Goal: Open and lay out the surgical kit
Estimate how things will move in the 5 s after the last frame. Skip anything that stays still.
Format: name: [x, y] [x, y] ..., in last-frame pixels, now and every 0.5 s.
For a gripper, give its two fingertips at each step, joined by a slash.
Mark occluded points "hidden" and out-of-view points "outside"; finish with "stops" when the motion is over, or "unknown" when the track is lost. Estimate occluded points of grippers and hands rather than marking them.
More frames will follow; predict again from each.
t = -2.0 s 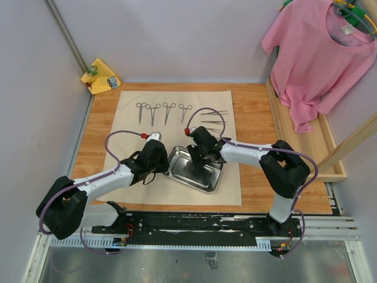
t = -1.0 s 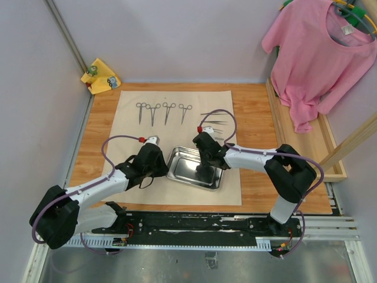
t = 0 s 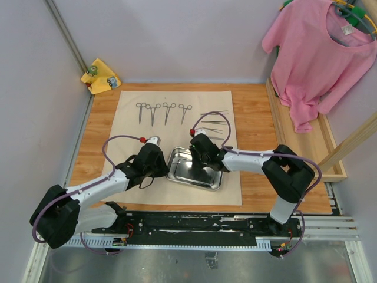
robot's left gripper: [167, 170]/[169, 170] [163, 170]/[171, 170] [162, 155]/[175, 156] [178, 152]/[190, 158] [177, 160]/[185, 165] [174, 160]/[181, 165] [176, 162]/[183, 166] [178, 162]/[182, 166] [178, 164]/[181, 166] [176, 162]/[181, 166] [179, 157]/[186, 162]
robot's right gripper: [193, 163]/[196, 163] [191, 162]/[196, 160] [198, 156]/[203, 154] [219, 157]/[224, 155] [219, 162]/[224, 159] [218, 163]/[222, 161] [218, 164]/[221, 162] [218, 166]/[222, 164] stops

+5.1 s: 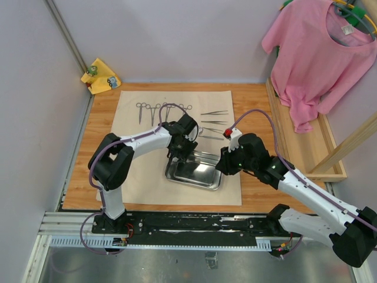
slim steel scalpel handle: [193, 160] [191, 162] [190, 163] [187, 165] stops
robot's left gripper: [179, 158]/[186, 162] [180, 163]/[183, 165] [182, 165]/[182, 165] [181, 166]/[181, 166] [177, 166]/[181, 168] [176, 170]/[179, 172] [177, 159]/[183, 163] [176, 163]/[182, 167] [179, 165]/[183, 167] [181, 167]/[181, 167] [181, 168]/[181, 168]

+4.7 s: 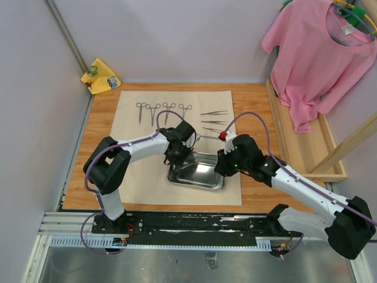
robot's left gripper: [181, 168]/[181, 168] [181, 169]/[181, 169] [177, 168]/[180, 170] [177, 170]/[180, 172] [178, 171]/[180, 172] [175, 169]/[181, 173] [176, 172]/[182, 176] [180, 174]/[181, 174] [182, 171]/[182, 171] [182, 170]/[184, 172] [187, 165]/[193, 169]

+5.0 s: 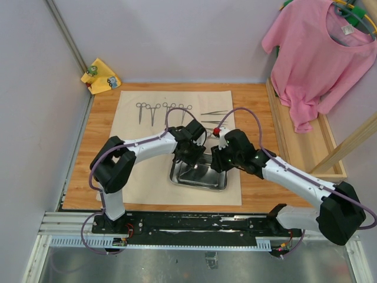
robot's left gripper: [188, 163]/[195, 167] [201, 160]/[207, 164] [201, 159]/[207, 163] [189, 138]/[201, 143] [164, 151]/[177, 152] [161, 149]/[173, 149] [161, 150]/[173, 151] [162, 150]/[173, 151] [162, 150]/[173, 151] [160, 149]/[171, 150] [160, 146]/[171, 147]
robot's right gripper: [211, 166]/[217, 163] [217, 161]/[223, 158] [219, 163]/[224, 160] [212, 164]/[218, 160] [192, 163]/[200, 154] [190, 169]/[196, 158] [190, 167]/[190, 167] [195, 168]/[195, 167] [197, 163]/[197, 162] [194, 167]/[208, 153] [184, 154]/[192, 149]

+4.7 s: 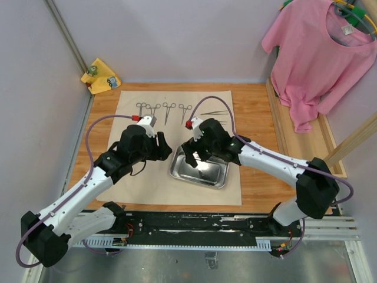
robot's right gripper: [187, 161]/[200, 149] [187, 156]/[193, 152] [189, 156]/[194, 154] [187, 154]/[191, 152] [188, 153]/[190, 152] [189, 153]/[191, 152] [190, 153]/[190, 153] [191, 154]/[191, 154] [191, 151]/[191, 151] [189, 152]/[192, 150] [189, 154]/[192, 152]

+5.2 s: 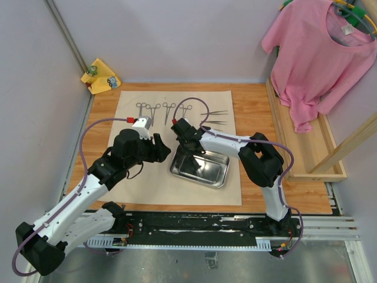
steel tray: [200, 166] [202, 167] [206, 168] [208, 169] stops
slim steel scalpel handle: [194, 163] [196, 165] [200, 167] [203, 169] [200, 171] [199, 171] [199, 171] [199, 171] [197, 167] [195, 163] [192, 155]
robot's left gripper: [159, 148]/[170, 149] [159, 148]/[170, 149] [159, 148]/[170, 149] [159, 148]/[170, 149] [159, 148]/[170, 150] [159, 148]/[170, 150] [160, 148]/[171, 150] [164, 152]/[174, 153] [166, 153]/[175, 154] [167, 153]/[176, 154] [172, 158]/[180, 159]
robot's right gripper: [189, 154]/[191, 152] [186, 155]/[189, 154] [190, 158]/[193, 157] [193, 159]/[194, 159] [194, 159]/[194, 159] [195, 159]/[195, 159] [194, 157]/[194, 157] [193, 155]/[194, 155] [192, 152]/[193, 152] [190, 146]/[190, 146] [188, 139]/[189, 139]

